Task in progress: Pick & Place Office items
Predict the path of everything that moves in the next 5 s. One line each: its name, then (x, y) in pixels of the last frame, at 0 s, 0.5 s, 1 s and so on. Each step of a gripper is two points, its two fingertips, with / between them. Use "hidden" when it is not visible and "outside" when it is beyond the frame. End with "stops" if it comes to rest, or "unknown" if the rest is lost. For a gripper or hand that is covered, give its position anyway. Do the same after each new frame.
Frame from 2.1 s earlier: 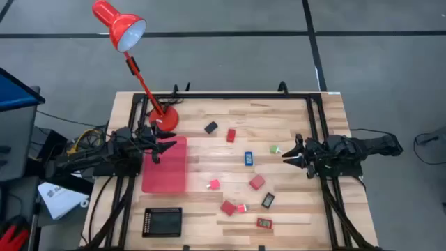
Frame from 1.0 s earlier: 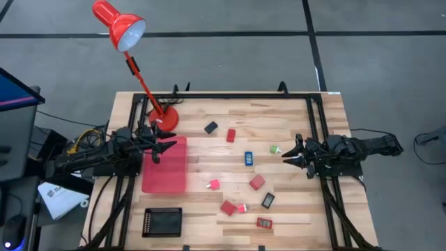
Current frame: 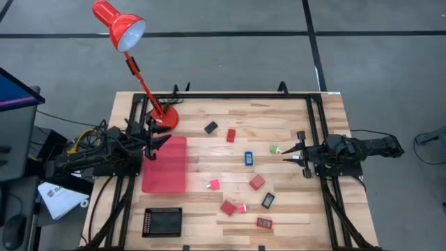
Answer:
robot's left gripper: (172, 128)/(172, 135) (172, 130)/(170, 136) (177, 140)/(176, 146) (183, 137)/(181, 143) (172, 147)/(168, 156) (184, 144)/(182, 153) (182, 167)/(179, 178) (174, 172)/(173, 183) stops
robot's right gripper: (282, 159)/(281, 154) (283, 158)/(282, 152) (289, 150)/(287, 145) (302, 155)/(300, 150) (284, 154)/(282, 148) (292, 152)/(296, 142) (298, 165)/(301, 156) (292, 168)/(295, 157) (294, 160)/(293, 149) (295, 161)/(294, 151) (300, 163)/(300, 153)

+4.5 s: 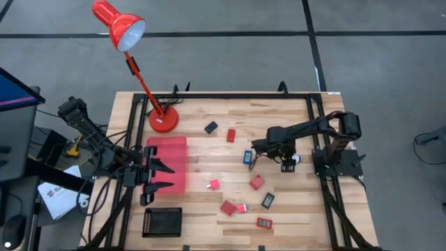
white and navy plug adapter: (296, 160) (296, 160) (296, 160) (296, 159) hidden (248, 158) (230, 163) (223, 167) (222, 175) stops
robot's left gripper: (174, 174)/(174, 184) (175, 174)/(174, 185) (175, 174)/(174, 185) (176, 168)/(176, 179) (176, 147)/(179, 156) (186, 140)/(191, 153) (204, 154)/(207, 170) (211, 164)/(213, 179) (213, 170)/(214, 186) stops
robot's right gripper: (294, 162)/(294, 151) (300, 163)/(300, 153) (297, 162)/(298, 154) (295, 164)/(295, 159) (270, 159)/(270, 154) (244, 166)/(242, 159) (227, 168)/(225, 162) (223, 171)/(219, 167) (223, 181)/(220, 177) stops

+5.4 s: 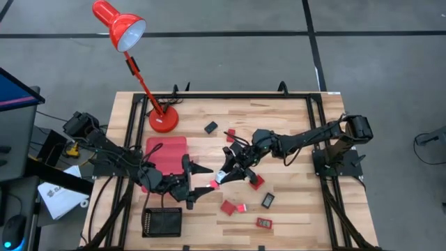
white and navy plug adapter: (221, 176) (220, 177) (219, 174) (219, 174) (219, 174) (219, 174) (218, 172) (217, 169) (216, 166) stops
robot's left gripper: (214, 172)/(215, 189) (215, 172)/(216, 189) (218, 168)/(219, 184) (218, 167)/(219, 183) (219, 166)/(220, 180) (220, 167)/(220, 179) (220, 168)/(220, 178) (218, 165)/(219, 173) (215, 160)/(217, 168) stops
robot's right gripper: (220, 182)/(217, 177) (220, 182)/(216, 177) (218, 179)/(215, 174) (218, 178)/(215, 174) (218, 180)/(215, 175) (218, 180)/(215, 175) (218, 180)/(215, 175) (218, 179)/(213, 172) (217, 175)/(212, 167) (217, 175)/(212, 165) (216, 167)/(211, 157)

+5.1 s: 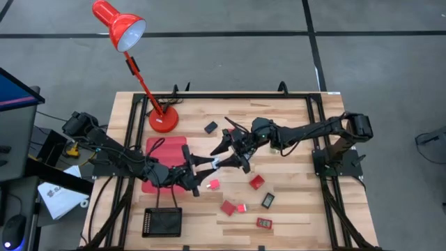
white and navy plug adapter: (215, 163) (200, 146) (174, 146) (174, 148) (176, 147) (179, 146) stops
robot's left gripper: (215, 159)/(216, 167) (198, 141)/(201, 149) (173, 144)/(176, 151) (173, 146)/(176, 152) (175, 141)/(179, 147) (175, 138)/(181, 147) (189, 140)/(191, 152) (208, 169)/(208, 183) (216, 174)/(217, 189) stops
robot's right gripper: (215, 164)/(211, 154) (221, 158)/(215, 149) (233, 161)/(230, 151) (244, 168)/(242, 157) (249, 178)/(246, 166) (252, 181)/(248, 170) (251, 177)/(249, 165) (252, 176)/(249, 164) (254, 183)/(251, 171) (257, 188)/(254, 175) (257, 188)/(254, 176)

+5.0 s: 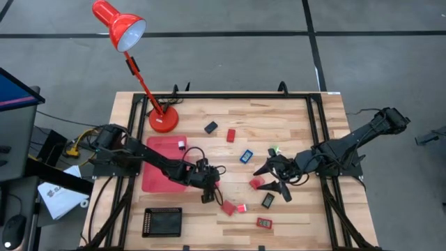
pink plug adapter: (214, 184) (218, 186) hidden hidden hidden hidden (167, 146) stops
robot's left gripper: (216, 177)/(218, 188) (216, 181)/(217, 187) (207, 152)/(209, 159) (173, 145)/(178, 149) (171, 140)/(177, 143) (173, 139)/(181, 144) (203, 160)/(204, 170) (224, 188)/(221, 201) (229, 200)/(224, 216) stops

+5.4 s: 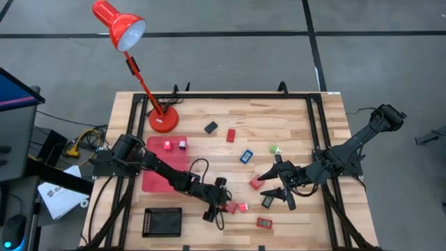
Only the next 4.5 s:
red rectangular charger: (231, 206) (225, 183) (196, 159) (184, 156) (171, 153) stops
robot's left gripper: (231, 202)/(228, 211) (226, 179)/(225, 189) (183, 153)/(186, 163) (169, 151)/(176, 157) (168, 149)/(176, 153) (167, 146)/(178, 154) (203, 178)/(200, 192) (209, 178)/(207, 189) (219, 180)/(217, 193) (216, 182)/(213, 197)
robot's right gripper: (260, 194)/(258, 181) (260, 194)/(258, 181) (260, 194)/(258, 181) (260, 194)/(258, 181) (260, 193)/(258, 180) (260, 193)/(258, 180) (260, 189)/(259, 176) (268, 196)/(268, 184) (260, 209)/(261, 198) (253, 213)/(253, 207)

